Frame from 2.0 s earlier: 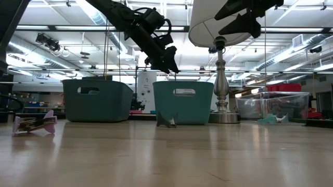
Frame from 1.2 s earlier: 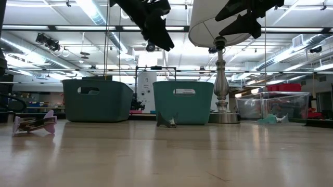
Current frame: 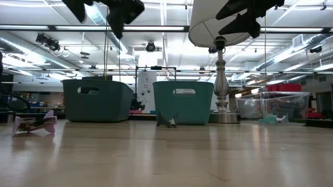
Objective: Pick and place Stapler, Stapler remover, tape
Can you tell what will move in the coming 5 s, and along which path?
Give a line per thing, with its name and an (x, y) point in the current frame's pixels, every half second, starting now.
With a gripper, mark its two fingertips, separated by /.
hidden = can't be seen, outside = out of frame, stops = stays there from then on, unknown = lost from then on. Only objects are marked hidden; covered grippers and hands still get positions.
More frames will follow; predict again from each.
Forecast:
purple staple remover: (35, 124) (35, 124) (35, 124) (36, 124) (38, 124) (38, 124) (38, 124) (83, 89) (127, 54) (171, 19) hidden
robot's left gripper: (117, 36)/(82, 21) (62, 24)/outside (38, 94)/outside (44, 118)/outside (61, 118)/(15, 120) (58, 123)/(6, 124) (51, 123)/(15, 123) (50, 120)/(27, 119) (113, 78)/(102, 74) (176, 21)/(174, 15) outside
robot's right gripper: (216, 20)/(219, 33) (216, 20)/(219, 33) (217, 17)/(218, 31) (217, 17)/(218, 31) (216, 18)/(218, 31) (216, 18)/(218, 31) (216, 18)/(218, 31) (216, 18)/(218, 31) (210, 5)/(212, 18) outside outside

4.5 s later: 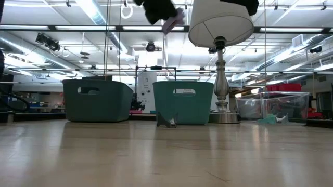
purple staple remover: (171, 19) hidden hidden hidden hidden hidden hidden hidden hidden (242, 27) (256, 48)
robot's left gripper: (176, 21)/(174, 15) outside outside outside outside outside outside outside outside outside outside
robot's right gripper: outside outside outside outside outside outside outside outside outside/(221, 3) (232, 32)/(234, 35) (249, 58)/(253, 59)

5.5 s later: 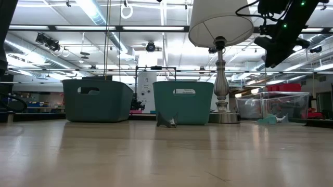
purple staple remover: (271, 59) (273, 61) (275, 66) (275, 72) (280, 85) (286, 103) (293, 121) stops
robot's left gripper: outside outside outside outside outside outside outside (188, 24)/(180, 15) (183, 73)/(172, 72) (175, 96)/(164, 96) (169, 103)/(161, 103)
robot's right gripper: (266, 67)/(270, 67) (269, 68)/(274, 68) (270, 74)/(274, 73) (272, 81)/(277, 80) (268, 82)/(280, 80) (253, 72)/(265, 73) (243, 40)/(249, 46) (239, 3)/(240, 15) stops

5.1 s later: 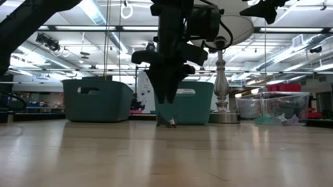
dark gray staple remover: (166, 121) (166, 121) (166, 121) (166, 121) (165, 121) (164, 121) (162, 121) (164, 115) (184, 85) (211, 51) hidden
robot's left gripper: (168, 103)/(160, 103) (168, 103)/(160, 103) (170, 104)/(163, 104) (164, 113)/(158, 114) (159, 112)/(154, 113) (158, 116)/(152, 117) (156, 116)/(154, 116) (152, 114)/(152, 114) (173, 83)/(173, 83) (202, 46)/(202, 46) (222, 2)/(222, 2)
robot's right gripper: (240, 1)/(240, 14) (240, 1)/(240, 14) (240, 1)/(240, 14) (240, 1)/(240, 14) (240, 1)/(240, 14) (240, 1)/(240, 14) (240, 2)/(240, 15) (240, 2)/(240, 15) outside/(239, 10) outside/(241, 7) outside/(243, 3)

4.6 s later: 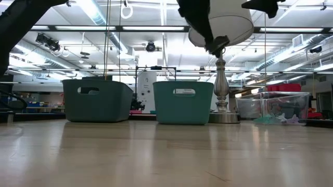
dark gray staple remover: (217, 45) hidden hidden hidden hidden hidden hidden hidden hidden (248, 29) (254, 37)
robot's left gripper: (208, 40)/(208, 40) outside outside outside outside outside outside outside outside outside outside
robot's right gripper: outside/(241, 6) outside/(243, 2) outside/(239, 6) outside/(235, 4) outside/(235, 2) outside outside outside outside (244, 12)/(244, 12) (264, 50)/(264, 50)

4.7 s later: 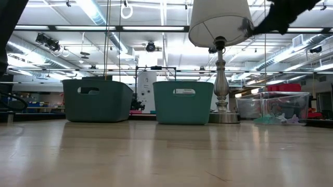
purple staple remover: (293, 121) (293, 121) (293, 121) (293, 121) (289, 120) (286, 120) stops
dark gray staple remover: (248, 29) (258, 43) (267, 58) (275, 69) (277, 95) (278, 115) stops
robot's right gripper: (251, 32)/(251, 32) (272, 56)/(272, 56) (281, 63)/(281, 63) (284, 69)/(284, 69) (279, 71)/(284, 69) (260, 65)/(265, 66) (238, 44)/(239, 46) (229, 13)/(229, 13) (230, 2)/(230, 2) stops

